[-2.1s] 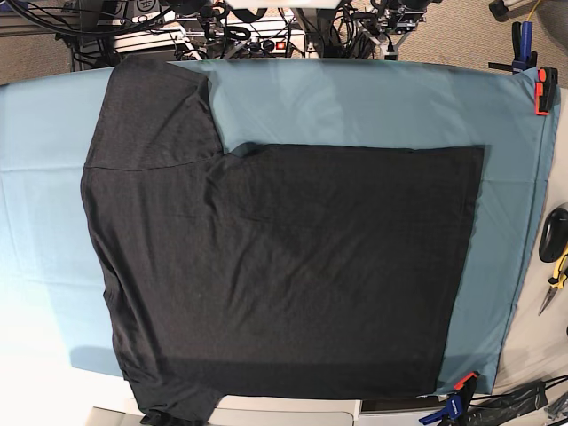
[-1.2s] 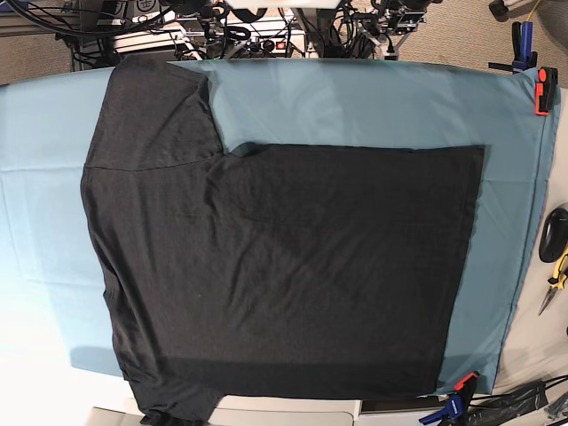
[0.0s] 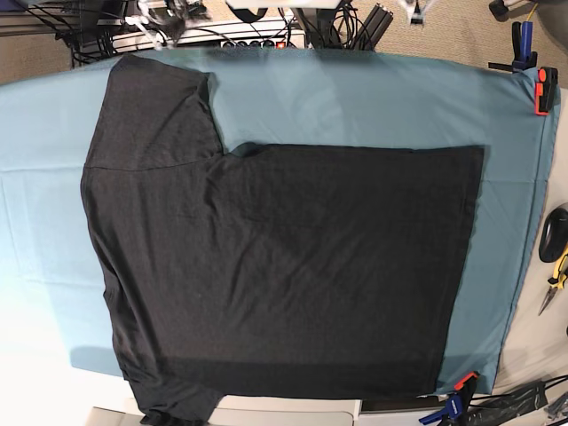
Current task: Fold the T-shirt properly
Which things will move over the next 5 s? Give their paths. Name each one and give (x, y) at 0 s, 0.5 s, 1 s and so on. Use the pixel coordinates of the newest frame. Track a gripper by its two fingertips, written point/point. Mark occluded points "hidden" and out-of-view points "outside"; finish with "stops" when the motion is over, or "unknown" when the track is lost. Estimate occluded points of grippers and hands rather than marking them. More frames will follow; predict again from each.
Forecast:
robot's left gripper: outside outside (424, 63)/(423, 62) (428, 102)/(426, 101) (446, 94)/(439, 88) (448, 92)/(441, 87) (448, 103)/(441, 98) (446, 104)/(439, 99) (461, 153)/(446, 149) (541, 199)/(529, 202) (520, 178)/(511, 181)
robot's right gripper: (174, 24)/(172, 24) outside (55, 93)/(52, 93) (48, 127)/(46, 126) (96, 142)/(80, 134) (105, 107)/(92, 98) (114, 100)/(106, 89) (139, 101)/(133, 97) (137, 97)/(137, 96) stops

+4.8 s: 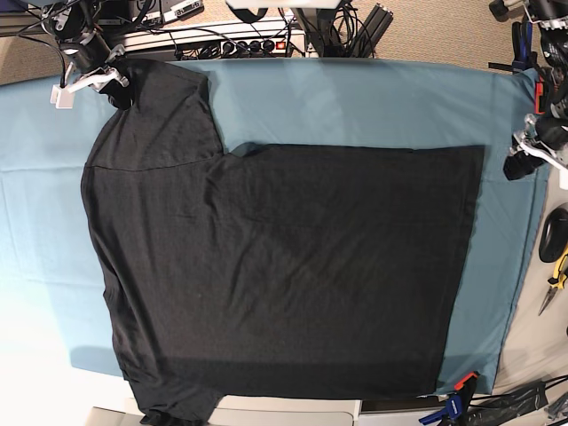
black T-shirt: (271, 255) (271, 255) (271, 255) (268, 237) (266, 219) (264, 202) (263, 190) (260, 184) (261, 188) (264, 199) (264, 203)
robot's left gripper: (523, 177)/(513, 181) (490, 165)/(480, 167) (472, 165)/(471, 165) (474, 136)/(473, 136) (480, 93)/(479, 93) (471, 60)/(470, 60) (478, 53)/(476, 53) (478, 56)/(477, 56) (488, 88)/(486, 88) (501, 113)/(499, 112) (481, 63)/(479, 62)
robot's right gripper: (138, 97)/(137, 96) (138, 97)/(137, 96) (137, 98)/(136, 97) (119, 62)/(118, 62) (79, 34)/(78, 34) (86, 10)/(85, 10) (55, 11)/(54, 11) (48, 11)/(46, 11) (55, 53)/(54, 53) (101, 127)/(99, 127) (91, 135)/(90, 135)

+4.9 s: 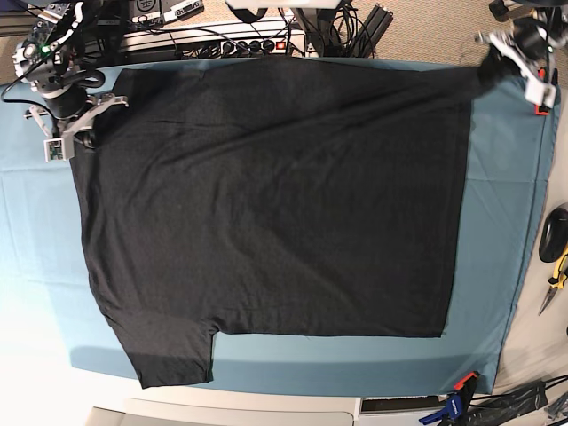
black T-shirt: (264, 201) (264, 209) (264, 216) (264, 223) (265, 226) stops
robot's left gripper: (487, 79)/(485, 78) (463, 70)/(461, 69) (491, 123)/(489, 123) (461, 149)/(459, 148) (476, 169)/(474, 168) (476, 171)/(474, 171) (477, 171)/(473, 171) (491, 168)/(471, 164) (483, 149)/(463, 145) (481, 149)/(461, 144) (482, 141)/(463, 139)
robot's right gripper: (98, 135)/(97, 135) (84, 138)/(82, 138) (82, 163)/(80, 163) (96, 178)/(94, 178) (101, 197)/(99, 196) (131, 213)/(130, 213) (122, 210)/(121, 210) (98, 202)/(83, 194) (72, 146)/(63, 134) (87, 165)/(82, 154) (91, 155)/(91, 153)

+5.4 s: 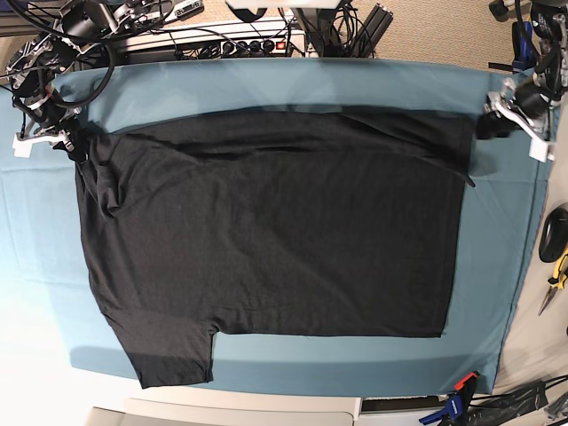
black T-shirt: (265, 228) (265, 228) (265, 228) (263, 212) (263, 200) (263, 195) stops
robot's left gripper: (494, 135)/(479, 136) (471, 133)/(456, 133) (462, 132)/(461, 132) (469, 118)/(468, 118) (476, 105)/(475, 105) (475, 93)/(473, 93) (485, 94)/(470, 92) (502, 112)/(485, 106) (508, 165)/(489, 153) stops
robot's right gripper: (92, 155)/(91, 153) (92, 154)/(91, 153) (96, 147)/(95, 146) (74, 115)/(73, 114) (64, 111)/(63, 110) (64, 110)/(63, 110) (67, 113)/(58, 106) (7, 169)/outside (45, 304)/(35, 292) (72, 269)/(59, 258) (98, 275)/(87, 263)

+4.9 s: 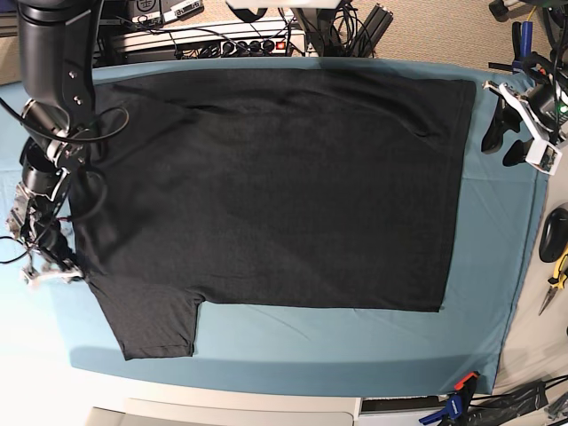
robot's left gripper: (508, 165)/(488, 153) (508, 165)/(488, 153) (507, 165)/(488, 153) (510, 165)/(491, 154) (494, 245)/(477, 239) (479, 312)/(466, 319) (462, 282)/(449, 290) (433, 288)/(421, 296) (431, 292)/(429, 293) (430, 310)/(429, 311) (456, 299)/(455, 300)
robot's right gripper: (91, 273)/(80, 262) (81, 260)/(68, 250) (99, 260)/(88, 249) (101, 259)/(97, 256) (109, 263)/(108, 262) (109, 263)/(108, 262) (109, 262)/(108, 261) (109, 262)/(108, 261) (109, 262)/(108, 261) (100, 279)/(99, 278) (85, 269)/(84, 268)

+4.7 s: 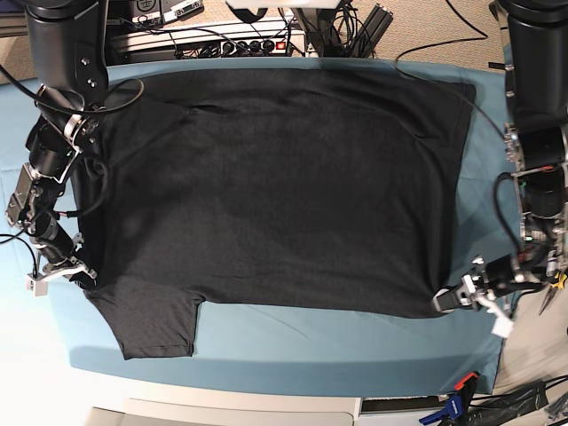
black T-shirt: (262, 193) (258, 185) (256, 177) (255, 171) (253, 167) (251, 162) (250, 157) stops
robot's left gripper: (443, 310)/(442, 311) (450, 264)/(449, 265) (462, 267)/(461, 267) (459, 241)/(458, 241) (469, 244)/(468, 244) (466, 218)/(465, 218) (468, 202)/(468, 202) (476, 207)/(468, 211) (499, 231)/(490, 235) stops
robot's right gripper: (99, 282)/(98, 281) (85, 246)/(84, 245) (71, 244)/(70, 244) (82, 205)/(81, 204) (67, 199)/(66, 199) (74, 188)/(73, 188) (71, 182)/(70, 182) (66, 201)/(52, 198) (82, 267)/(69, 257) (103, 259)/(90, 249) (116, 262)/(105, 251)

